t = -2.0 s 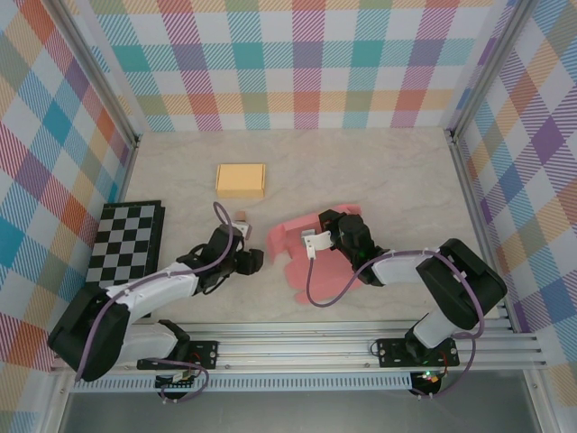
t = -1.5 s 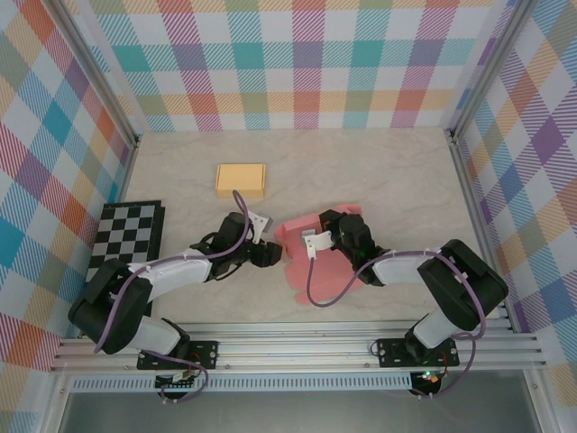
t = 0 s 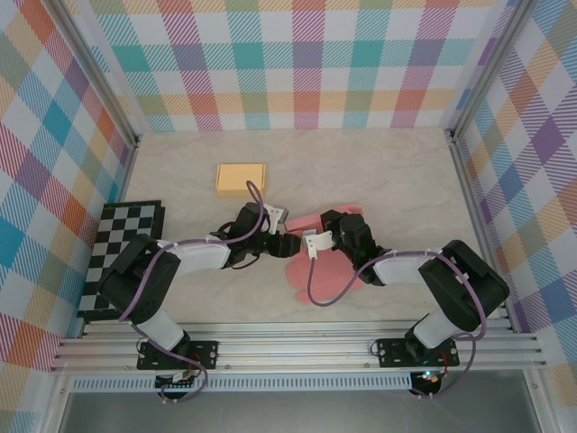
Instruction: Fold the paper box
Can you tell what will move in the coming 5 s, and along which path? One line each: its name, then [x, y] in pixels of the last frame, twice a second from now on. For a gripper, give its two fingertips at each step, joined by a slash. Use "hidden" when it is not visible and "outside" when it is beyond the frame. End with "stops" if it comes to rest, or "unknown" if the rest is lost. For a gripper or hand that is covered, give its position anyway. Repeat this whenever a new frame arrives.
pink paper box: [321, 253] [322, 253] [322, 253] [322, 253] [322, 252] [322, 252] [316, 254] [311, 256] [305, 257] stops
robot's left gripper: [286, 240]/[300, 244] [289, 241]/[304, 244] [279, 243]/[297, 244] [278, 235]/[296, 237] [282, 229]/[300, 232] [288, 227]/[290, 227] [280, 224]/[282, 225] [283, 224]/[285, 225] [282, 223]/[285, 226] [277, 227]/[284, 231] [266, 232]/[277, 238]
robot's right gripper: [323, 214]/[323, 214] [324, 214]/[324, 214] [325, 213]/[324, 213] [325, 214]/[325, 213] [327, 214]/[327, 214] [327, 212]/[327, 212] [332, 205]/[337, 194] [324, 209]/[334, 202] [322, 224]/[331, 219] stops

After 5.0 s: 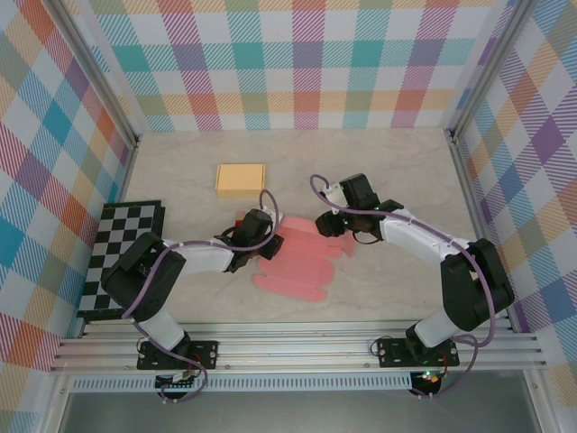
pink paper box: [300, 256] [294, 251] [288, 246] [284, 243] [282, 240] [280, 238] [283, 237] [284, 240] stops
red block: [240, 226] hidden hidden hidden hidden hidden [226, 222] [226, 222] [226, 222] hidden hidden
robot's left gripper: [266, 232]/[277, 238] [268, 221]/[276, 224] [262, 220]/[272, 223] [250, 220]/[263, 222] [266, 220]/[279, 222] [274, 211]/[280, 213] [274, 212]/[274, 212] [270, 220]/[270, 220] [258, 230]/[270, 234] [236, 223]/[254, 227] [253, 216]/[270, 221]
robot's right gripper: [319, 225]/[327, 220] [314, 225]/[322, 222] [314, 223]/[322, 220] [313, 223]/[321, 220] [309, 223]/[316, 220] [303, 229]/[309, 225] [304, 224]/[311, 220] [302, 220]/[310, 216] [300, 222]/[307, 219] stops

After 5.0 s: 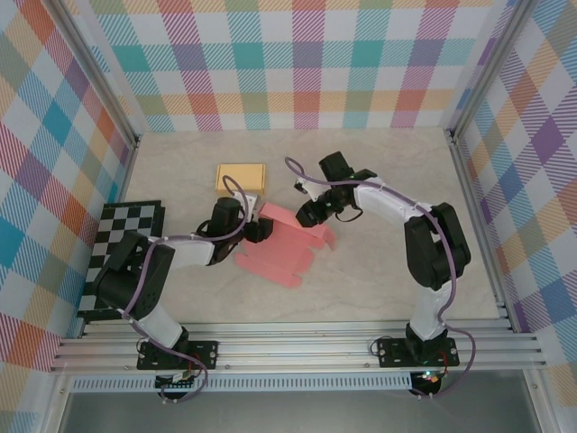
pink paper box: [284, 244] [283, 240] [285, 237] [288, 236] [290, 235] [289, 235] [288, 234] [287, 231] stops
robot's left gripper: [253, 216]/[270, 221] [264, 209]/[278, 215] [270, 210]/[271, 210] [268, 208]/[268, 209] [266, 212]/[269, 213] [248, 223]/[263, 226] [251, 218]/[266, 222] [254, 207]/[267, 212] [265, 200]/[274, 204] [275, 202]/[279, 203] [276, 202]/[282, 205]
robot's right gripper: [299, 221]/[305, 216] [299, 218]/[304, 214] [300, 215]/[304, 211] [301, 209]/[308, 206] [302, 205]/[311, 201] [304, 208]/[312, 203] [303, 209]/[309, 204] stops

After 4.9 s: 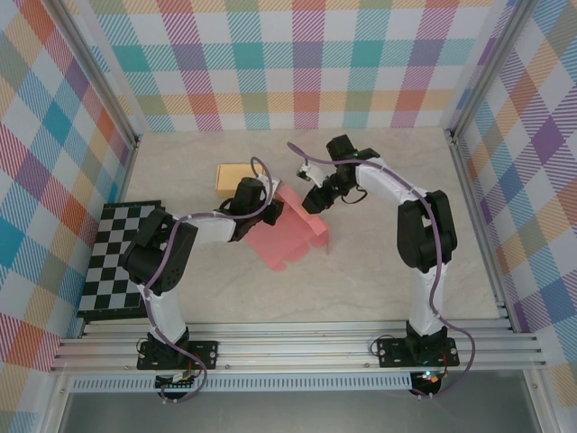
pink paper box: [285, 227] [287, 230] [288, 231] [288, 231] [292, 234] [297, 238] [301, 240] [298, 258] [292, 272] [289, 280] [293, 280]
robot's left gripper: [276, 201]/[281, 204] [257, 212]/[269, 216] [257, 204]/[272, 210] [273, 193]/[285, 203] [283, 200]/[285, 203] [284, 208]/[287, 210] [279, 213]/[281, 214] [277, 232]/[279, 233] [284, 250]/[284, 251] [284, 247]/[285, 249] [289, 247]/[290, 248]
robot's right gripper: [303, 209]/[307, 204] [307, 210]/[310, 204] [307, 210]/[310, 204] [307, 211]/[309, 204] [308, 212]/[310, 205] [309, 215]/[313, 211] [307, 210]/[314, 207] [305, 225]/[310, 222] [301, 243]/[309, 237] stops

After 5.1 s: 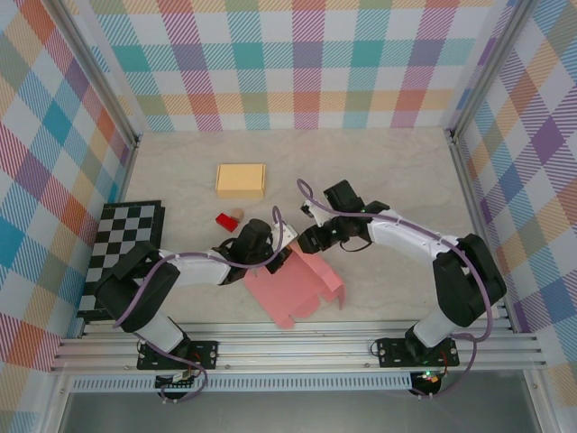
robot's left gripper: [289, 247]/[290, 249] [283, 247]/[291, 255] [288, 242]/[297, 250] [293, 241]/[295, 243] [288, 236]/[295, 241] [273, 237]/[286, 245] [267, 239]/[279, 248] [272, 241]/[281, 250] [279, 239]/[287, 247] [280, 240]/[288, 249] [290, 245]/[292, 247]

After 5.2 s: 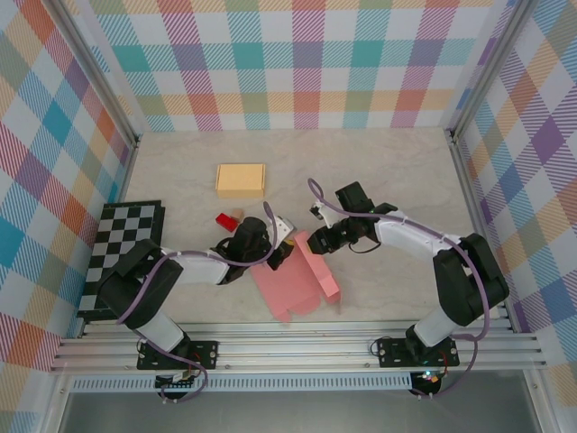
pink paper box: [295, 275] [296, 276] [297, 277] [298, 278] [303, 277] [308, 272] [304, 263] [300, 256] [299, 254] [296, 247] [295, 238]
robot's left gripper: [293, 244]/[294, 245] [296, 239]/[297, 240] [288, 243]/[296, 253] [289, 246]/[296, 253] [299, 241]/[300, 241] [296, 239]/[297, 240] [278, 232]/[279, 232] [270, 232]/[271, 232] [269, 232]/[271, 232] [268, 227]/[269, 227] [261, 220]/[262, 220]
robot's right gripper: [307, 248]/[312, 245] [309, 246]/[314, 243] [305, 249]/[310, 245] [304, 249]/[309, 246] [306, 243]/[310, 241] [309, 240]/[317, 236] [322, 224]/[333, 221] [317, 227]/[329, 227] [314, 225]/[320, 226] [315, 220]/[321, 221] [325, 219]/[330, 220]

